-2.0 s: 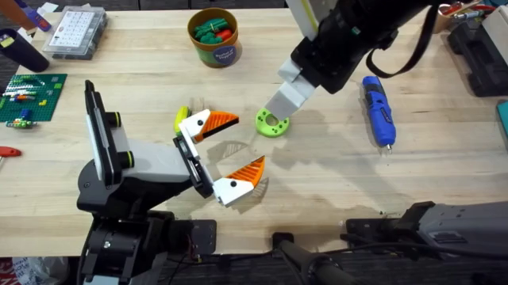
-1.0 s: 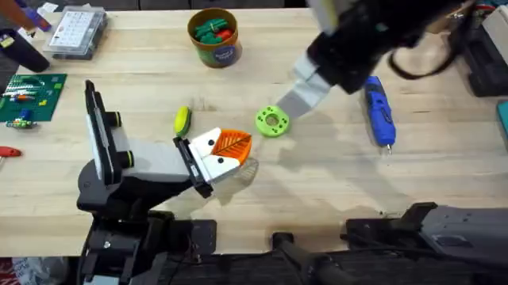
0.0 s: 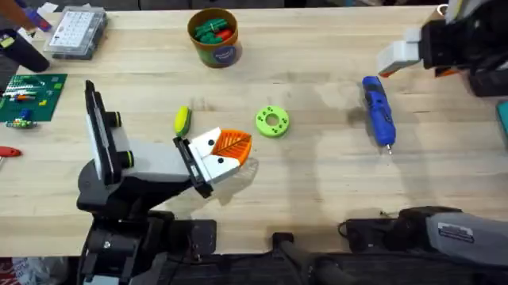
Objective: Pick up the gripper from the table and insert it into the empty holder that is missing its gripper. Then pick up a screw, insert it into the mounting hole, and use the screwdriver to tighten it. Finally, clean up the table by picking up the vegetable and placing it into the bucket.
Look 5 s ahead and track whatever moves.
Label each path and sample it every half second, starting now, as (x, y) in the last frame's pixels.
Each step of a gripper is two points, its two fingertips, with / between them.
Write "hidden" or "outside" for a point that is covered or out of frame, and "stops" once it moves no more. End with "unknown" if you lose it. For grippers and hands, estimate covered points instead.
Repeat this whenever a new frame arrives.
blue electric screwdriver: (379, 112) (379, 112) (380, 112) (381, 113) (380, 114) (381, 111) (383, 92) (379, 68) (375, 36) (371, 3) (298, 3)
robot's right gripper: (383, 74)/(433, 72) (366, 94)/(404, 90) (359, 102)/(392, 98) (376, 103)/(376, 103) (374, 104)/(374, 104) (375, 102)/(375, 102) (375, 84)/(375, 84) (370, 60)/(370, 60) outside outside outside

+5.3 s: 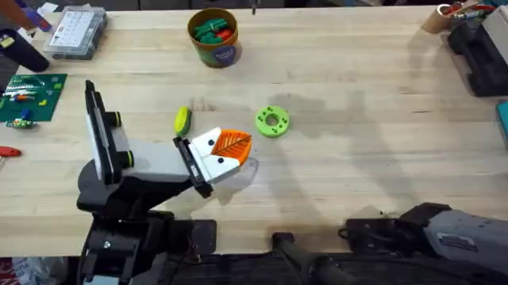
blue electric screwdriver: (254, 2) (231, 11) (221, 28) (210, 43) (194, 54) (183, 62) (174, 67) stops
robot's right gripper: outside outside outside outside (145, 10)/(145, 10) (143, 60)/(143, 60) (152, 82)/(152, 82) stops

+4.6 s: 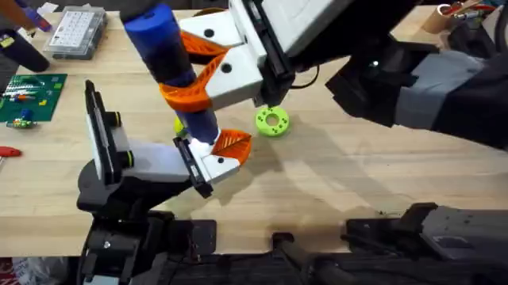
blue electric screwdriver: (173, 67) (175, 69) (175, 70) (174, 68) (175, 70) (174, 69) (172, 69) (168, 62) (179, 48) (245, 42) (311, 36)
robot's right gripper: (150, 80)/(150, 80) (151, 81)/(151, 81) (152, 82)/(152, 82) (151, 80)/(151, 80) (152, 82)/(152, 82) (151, 81)/(151, 81) (151, 82)/(151, 82) (144, 74)/(144, 74) (141, 29)/(141, 29) outside (290, 14)/(290, 14)

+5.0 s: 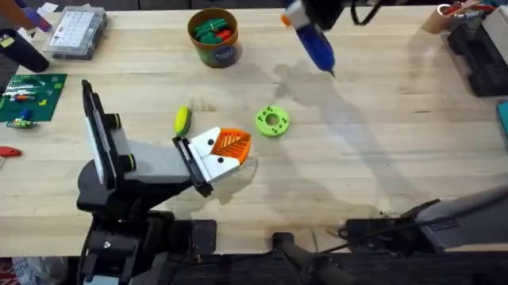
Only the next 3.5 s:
blue electric screwdriver: (311, 36) (323, 65) (327, 75) stops
robot's left gripper: (250, 138)/(250, 138) (250, 138)/(250, 138) (244, 128)/(256, 147) (238, 120)/(263, 156) stops
robot's right gripper: (290, 14)/(290, 14) (312, 72)/(312, 72) (312, 81)/(315, 62) (312, 71)/(327, 34) stops

